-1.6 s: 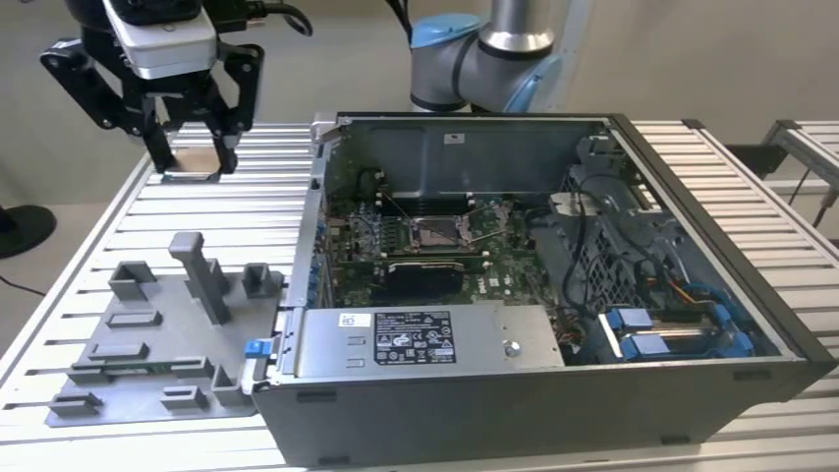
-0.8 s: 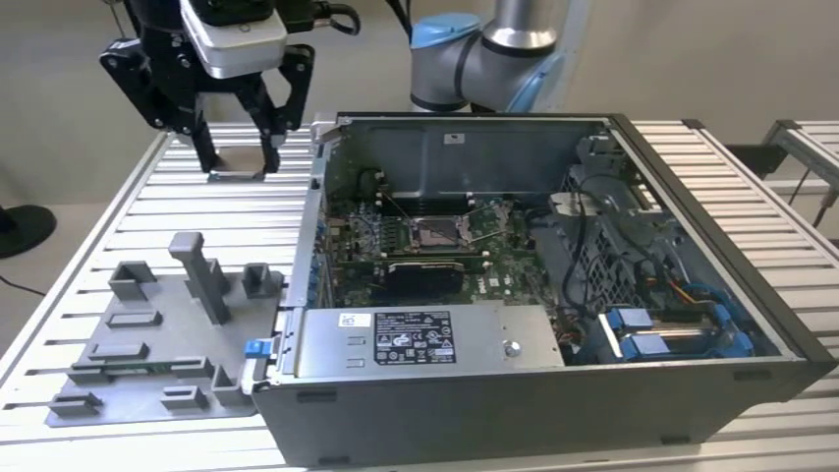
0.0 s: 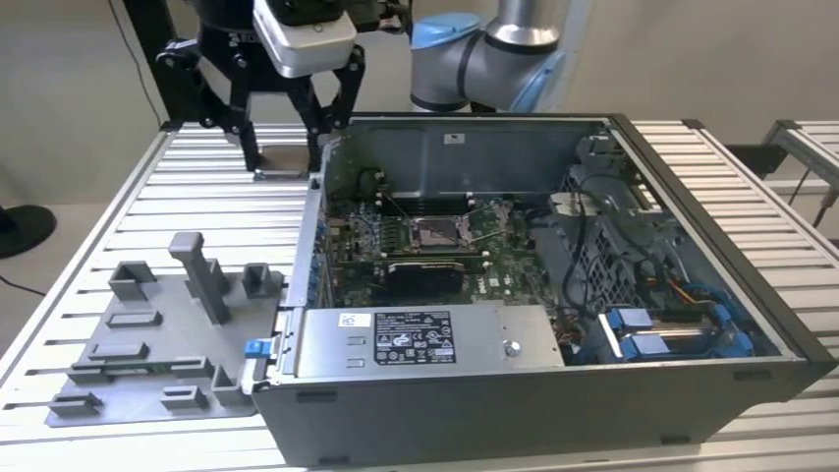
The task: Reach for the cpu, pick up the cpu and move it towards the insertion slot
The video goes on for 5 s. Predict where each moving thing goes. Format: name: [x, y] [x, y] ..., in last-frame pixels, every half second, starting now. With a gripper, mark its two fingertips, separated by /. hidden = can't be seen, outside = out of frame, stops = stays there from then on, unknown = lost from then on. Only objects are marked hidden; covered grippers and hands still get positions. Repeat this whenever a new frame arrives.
square metal CPU: [283, 163] [311, 163] [338, 162] [365, 162] [391, 161] [418, 160] [443, 160] [465, 159] [469, 159] [469, 160] [468, 167]
gripper: [303, 173]/[303, 173] [330, 174]/[330, 174] [356, 174]/[356, 174] [381, 174]/[381, 174] [406, 174]/[406, 174] [431, 174]/[431, 174] [456, 174]/[456, 174] [476, 174]/[476, 174] [477, 175]/[477, 175] [477, 176]/[477, 176] [476, 184]/[476, 184]

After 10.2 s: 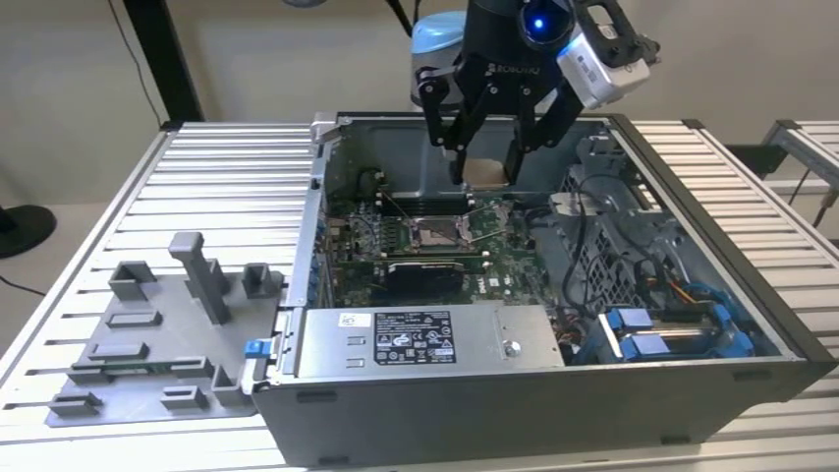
square metal CPU: [484, 176] [486, 176] [487, 176] [488, 176] [488, 174] [488, 173] [483, 164] [479, 155] [475, 146] [470, 137] [466, 128]
gripper: [490, 190]/[490, 190] [491, 190]/[491, 190] [492, 190]/[492, 190] [493, 190]/[493, 190] [494, 190]/[494, 190] [492, 187]/[492, 187] [488, 177]/[488, 177] [484, 166]/[484, 166] [479, 155]/[479, 155] [474, 145]/[474, 145] [469, 135]/[469, 135]

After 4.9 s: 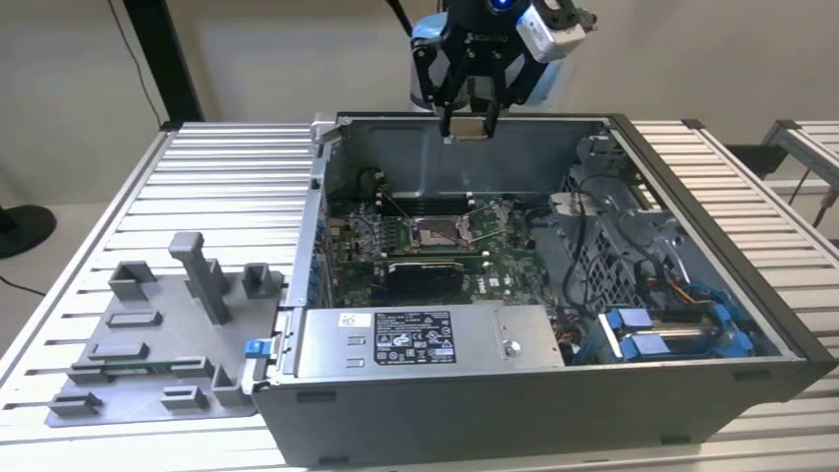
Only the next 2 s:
square metal CPU: [467, 130] [461, 120] [456, 112] stops
gripper: [471, 138]/[471, 138] [463, 125]/[463, 125] [460, 118]/[460, 118] [457, 113]/[457, 113] [456, 112]/[456, 112]

